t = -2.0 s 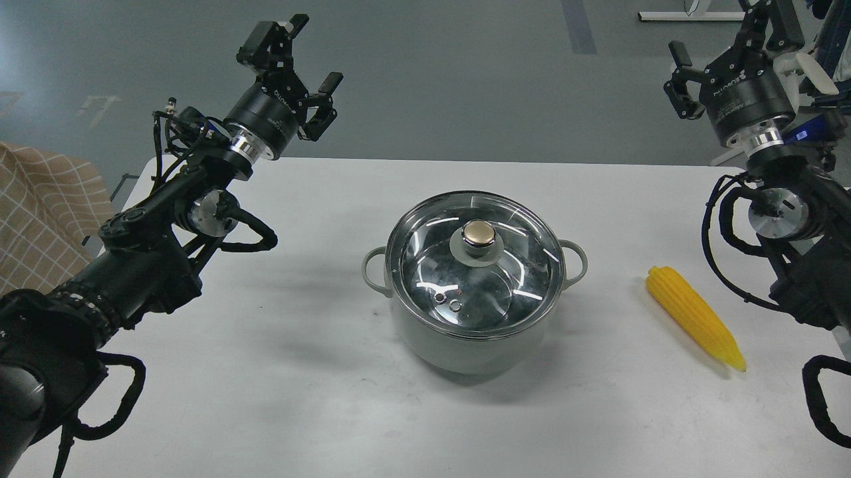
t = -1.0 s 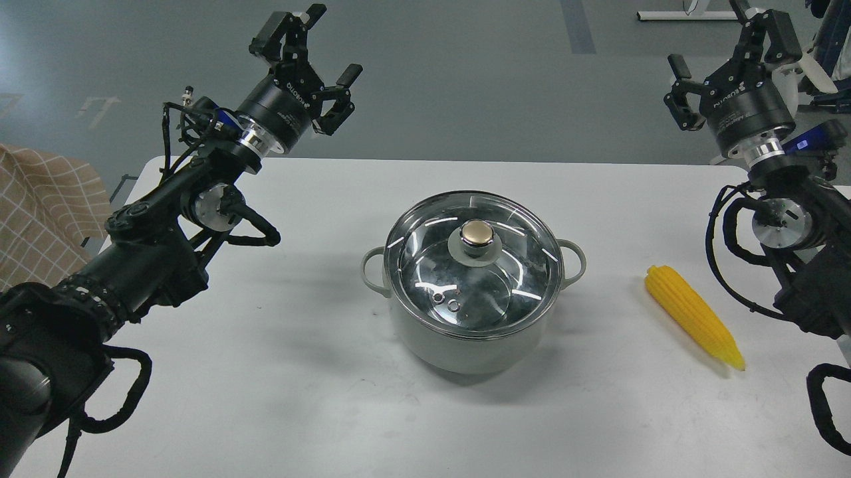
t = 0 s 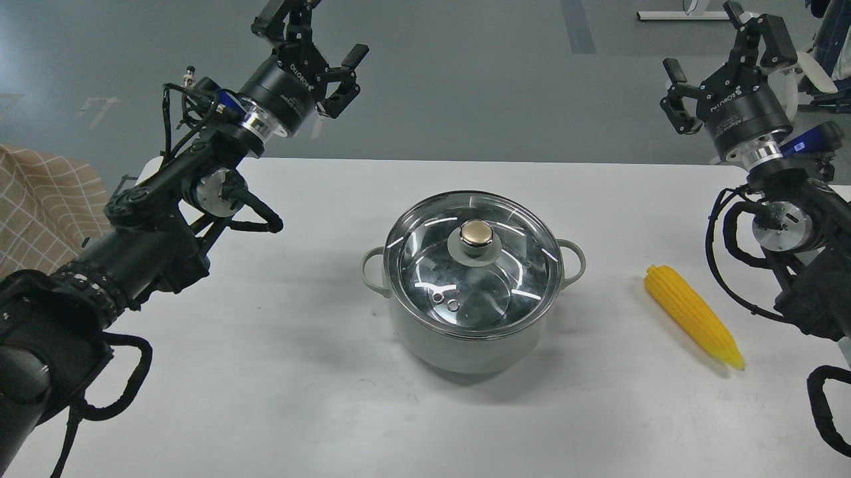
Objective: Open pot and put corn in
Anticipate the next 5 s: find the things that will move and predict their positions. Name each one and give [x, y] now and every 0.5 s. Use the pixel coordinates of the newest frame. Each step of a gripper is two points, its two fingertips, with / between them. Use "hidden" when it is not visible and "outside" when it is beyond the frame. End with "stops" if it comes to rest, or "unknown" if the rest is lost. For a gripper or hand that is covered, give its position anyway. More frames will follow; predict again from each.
glass pot lid with brass knob: [473, 263] [473, 263] [473, 263] [473, 263] [473, 263] [398, 234] [293, 196] [197, 228] [199, 279] [198, 296] [197, 301]
robot's left gripper: outside/[361, 40] outside [537, 196]/[510, 142] [497, 257]/[477, 206] [489, 248]/[480, 226] [495, 210]/[494, 206] [332, 118]/[329, 115] [189, 208]/[185, 205] [193, 266]/[184, 261] [202, 281]/[177, 270] [206, 277]/[174, 262]
robot's right gripper: [724, 8]/[667, 60] [750, 7]/[692, 61] [766, 18]/[707, 71] [762, 27]/[704, 79] [760, 32]/[703, 83] [760, 33]/[703, 84] [760, 36]/[704, 87] [758, 42]/[702, 93] [755, 48]/[700, 98] stops

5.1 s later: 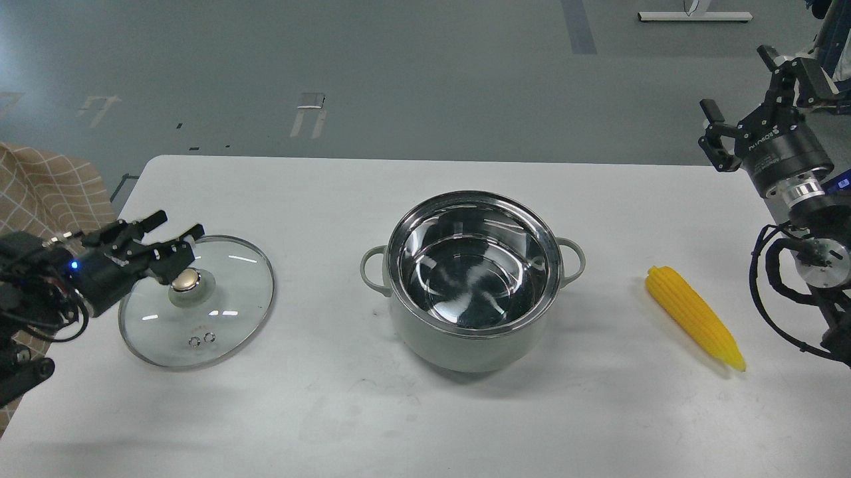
yellow corn cob: [694, 316] [694, 316] [694, 316] [692, 316] [686, 294] [636, 233] [510, 198] [469, 247] [472, 263] [472, 274] [472, 274]
robot's left gripper: [204, 247]/[170, 234] outside/[213, 10] outside outside outside outside outside outside outside outside outside
robot's right gripper: [757, 53]/[703, 102] [680, 95]/[688, 134] [679, 268]/[722, 253] [663, 313]/[700, 296] [671, 316]/[671, 316] [639, 183]/[640, 182] [484, 214]/[486, 211] [453, 262]/[461, 249] [453, 281]/[477, 243] [437, 206]/[472, 177] outside/[559, 15]

